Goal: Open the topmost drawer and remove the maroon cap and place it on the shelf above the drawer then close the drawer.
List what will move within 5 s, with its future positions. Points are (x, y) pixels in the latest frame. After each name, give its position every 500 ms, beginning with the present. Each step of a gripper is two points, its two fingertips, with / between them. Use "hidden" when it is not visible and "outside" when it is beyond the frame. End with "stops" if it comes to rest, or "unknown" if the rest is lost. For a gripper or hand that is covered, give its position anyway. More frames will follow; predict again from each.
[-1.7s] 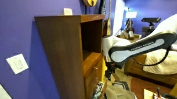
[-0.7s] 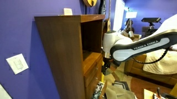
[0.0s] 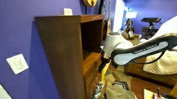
wooden top drawer: (92, 72) (92, 72) (92, 72) (92, 72) (92, 72) (92, 72) (93, 73) (93, 73) (95, 74) (97, 75) (99, 76)
maroon cap: hidden hidden hidden hidden hidden hidden hidden (93, 65) (95, 66) (98, 66) (101, 67)
gripper: (104, 66)/(100, 72) (102, 66)/(98, 71) (100, 67)/(99, 70) (100, 66)/(98, 70) (100, 66)/(97, 71) (97, 69)/(96, 70) (97, 69)/(97, 70) (100, 70)/(100, 71) (105, 71)/(104, 72) (111, 73)/(111, 74) (115, 74)/(114, 75)

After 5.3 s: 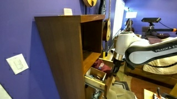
gripper: (115, 75)/(115, 76) (116, 75)/(116, 76) (129, 81)/(127, 87) (132, 77)/(129, 84) (131, 66)/(126, 73) (126, 55)/(121, 61) (115, 53)/(111, 59) (107, 53)/(104, 60) (104, 57)/(102, 63) (102, 59)/(100, 65) (101, 60)/(99, 66)

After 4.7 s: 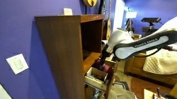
wooden top drawer: (101, 76) (101, 76) (101, 76) (101, 76) (101, 76) (101, 77) (103, 77) stops
maroon cap: (103, 68) (103, 68) (103, 68) (103, 68) (103, 68) (103, 68) (104, 68) (105, 68) (106, 66) (106, 64) (105, 61)
gripper: (101, 59)/(99, 66) (100, 60)/(99, 67) (98, 60)/(97, 67) (96, 63)/(95, 67) (96, 65)/(96, 66) (100, 64)/(100, 65) (103, 62)/(103, 63) (105, 61)/(105, 61) (108, 58)/(108, 59) (109, 54)/(108, 55) (108, 51)/(107, 51)

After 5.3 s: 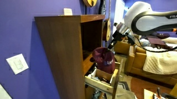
maroon cap: (104, 60) (102, 57) (95, 53) (89, 56) (87, 57) (87, 56) (87, 58) stops
gripper: (108, 51)/(107, 51) (106, 47)/(105, 47) (98, 43)/(97, 44) (89, 45)/(89, 45) (86, 45)/(85, 46) (85, 44)/(84, 44) (85, 44)/(83, 44) (87, 43)/(81, 43) (91, 42)/(83, 43) (97, 44)/(90, 45) (108, 50)/(103, 52)

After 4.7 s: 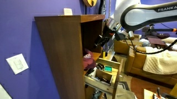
wooden top drawer: (104, 78) (104, 78) (104, 78) (104, 78) (104, 78) (103, 77) (101, 76) (98, 75) (96, 74) (94, 73) (94, 73)
gripper: (102, 46)/(95, 48) (113, 53)/(109, 57) (120, 60)/(118, 66) (122, 65)/(121, 71) (124, 67)/(123, 74) (122, 68)/(121, 74) (118, 66)/(115, 72) (115, 65)/(110, 70) (112, 63)/(107, 68) (109, 62)/(104, 66) (106, 61)/(100, 65)

